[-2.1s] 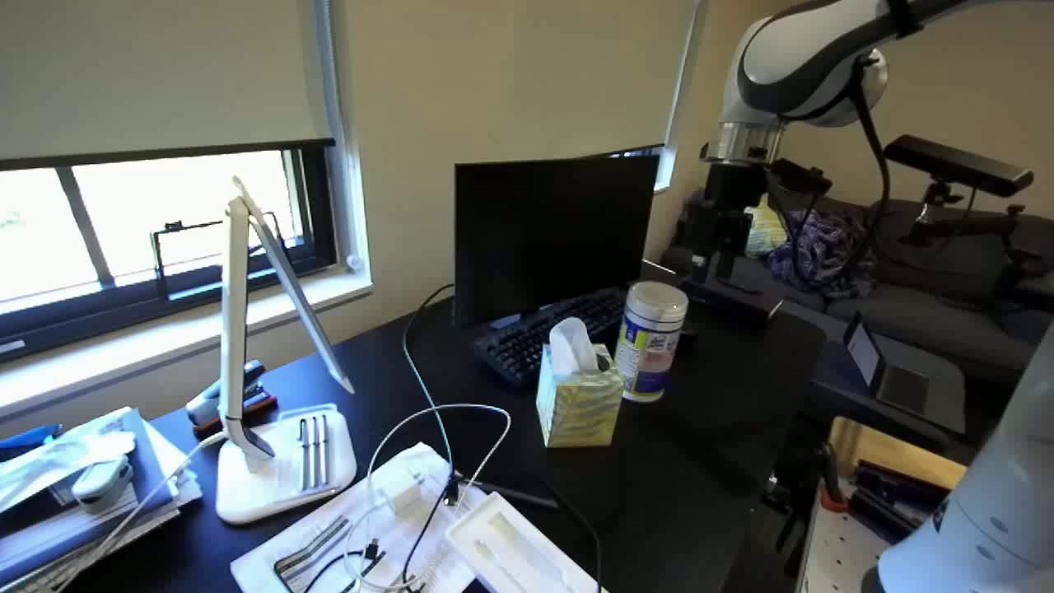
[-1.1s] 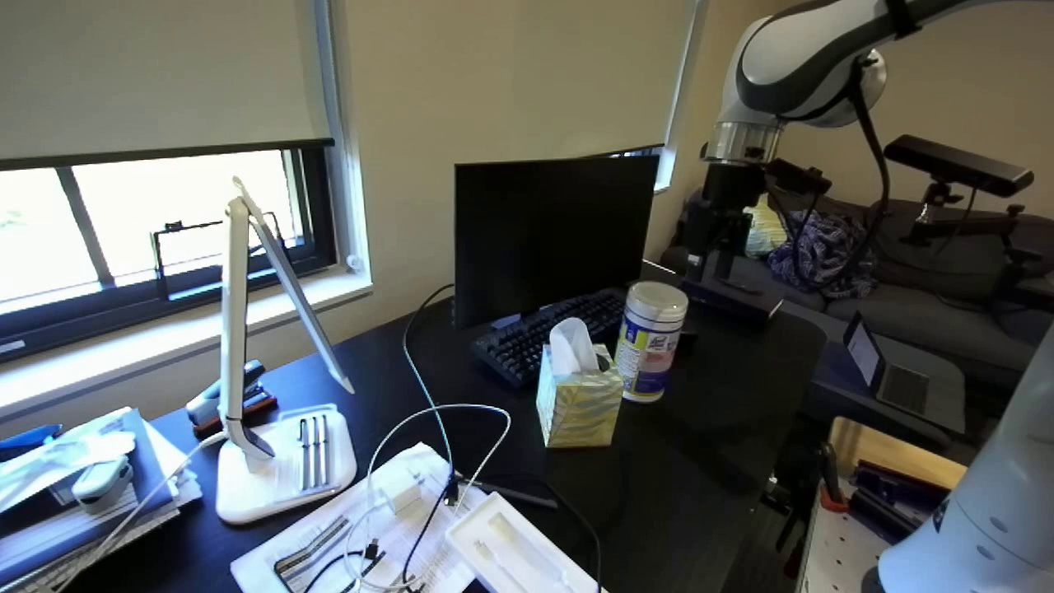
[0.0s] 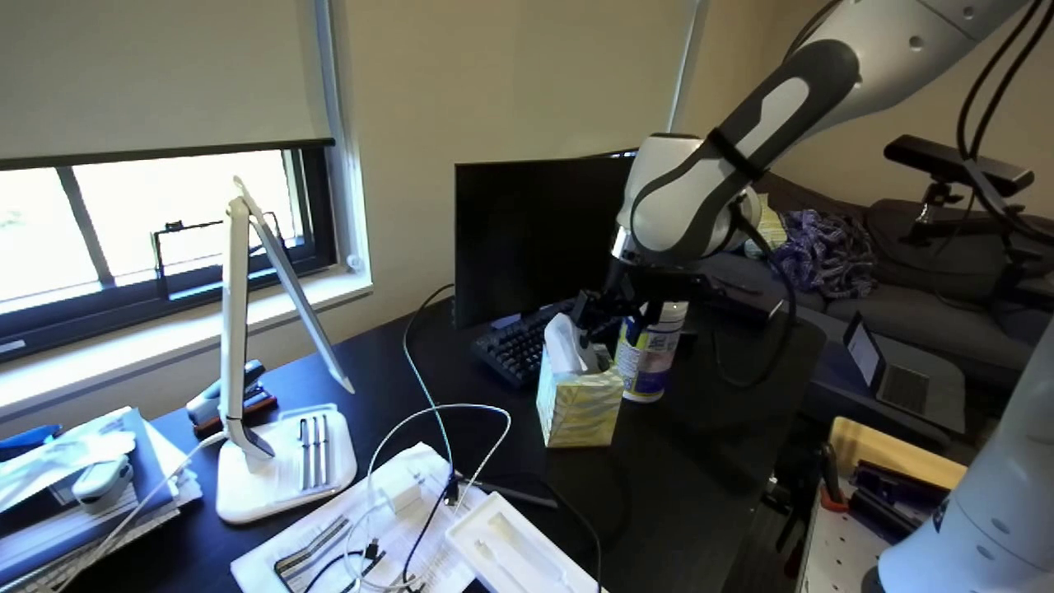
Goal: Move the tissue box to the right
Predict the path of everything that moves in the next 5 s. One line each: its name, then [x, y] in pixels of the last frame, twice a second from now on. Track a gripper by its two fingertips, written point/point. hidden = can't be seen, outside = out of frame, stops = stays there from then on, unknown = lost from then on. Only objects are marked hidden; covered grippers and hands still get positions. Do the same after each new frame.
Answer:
yellow patterned tissue box: [578, 395] [578, 395] [578, 395] [582, 388] [591, 354] [626, 251] [675, 186] [708, 198] [708, 208] [734, 238] [746, 254]
gripper: [629, 343]/[585, 345] [622, 358]/[578, 361] [612, 368]/[582, 371] [602, 370]/[593, 371] [615, 325]/[613, 325] [652, 229]/[649, 229] [706, 174]/[704, 173] [741, 189]/[738, 189] [739, 196]/[736, 195] [771, 230]/[768, 230] [786, 249]/[783, 249]

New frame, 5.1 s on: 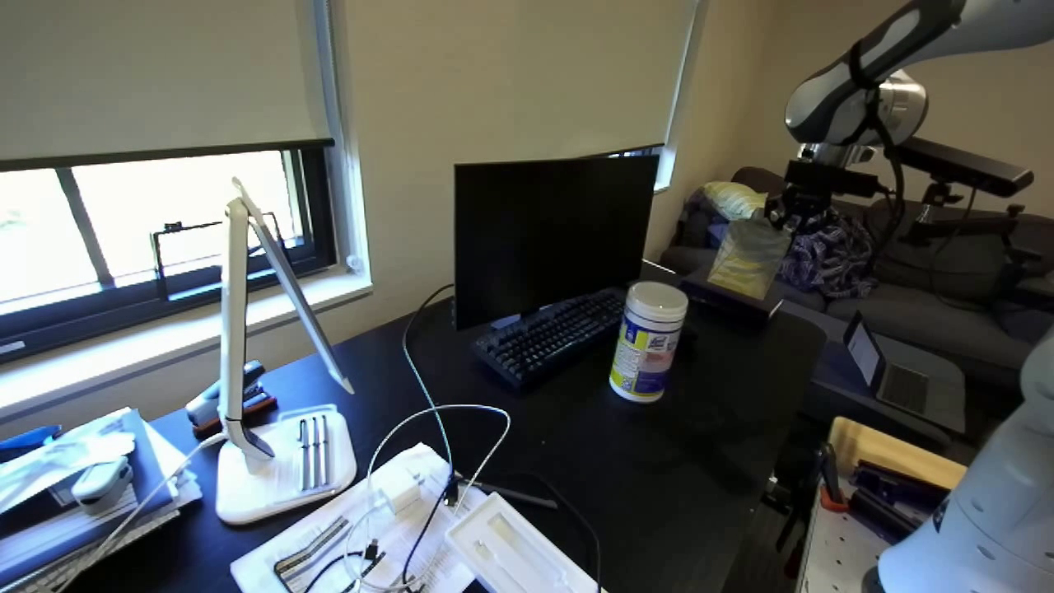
yellow patterned tissue box: [749, 259] [727, 269] [725, 291] [747, 315] [752, 311] [751, 310] [746, 316] stops
gripper: [786, 249]/[783, 248] [760, 257]/[758, 256] [759, 281]/[756, 281] [787, 309]/[784, 308] [790, 299]/[788, 299] [786, 304]/[783, 304] [780, 309]/[775, 307] [788, 304]/[762, 298] [797, 301]/[755, 291] [789, 289]/[748, 279] [773, 259]/[732, 249]

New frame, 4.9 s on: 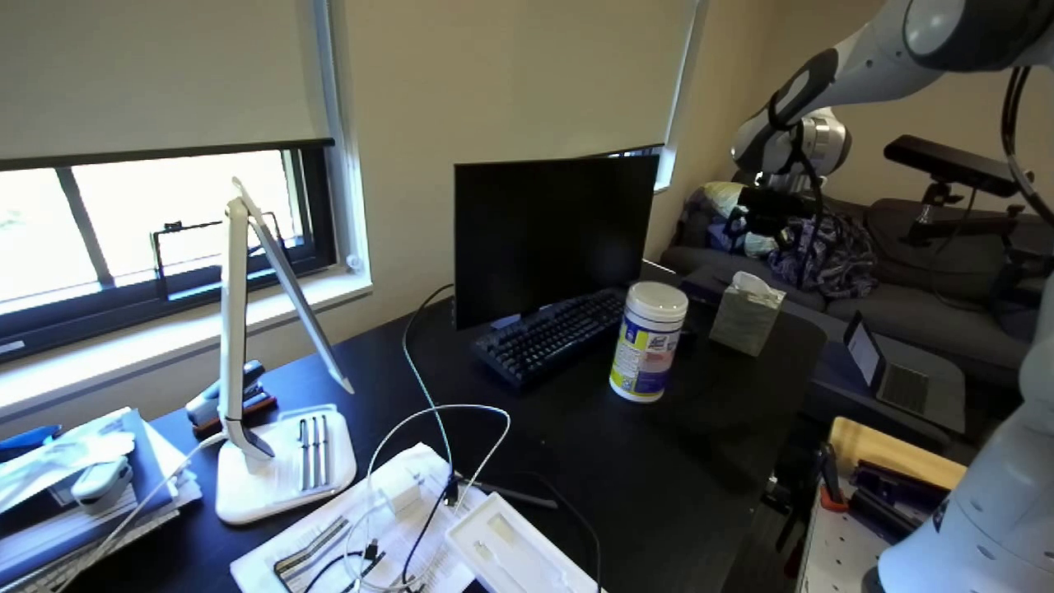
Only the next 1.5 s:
gripper: [774, 263]/[734, 253] [754, 236]/[713, 227] [748, 251]/[702, 250] [808, 262]/[766, 274]

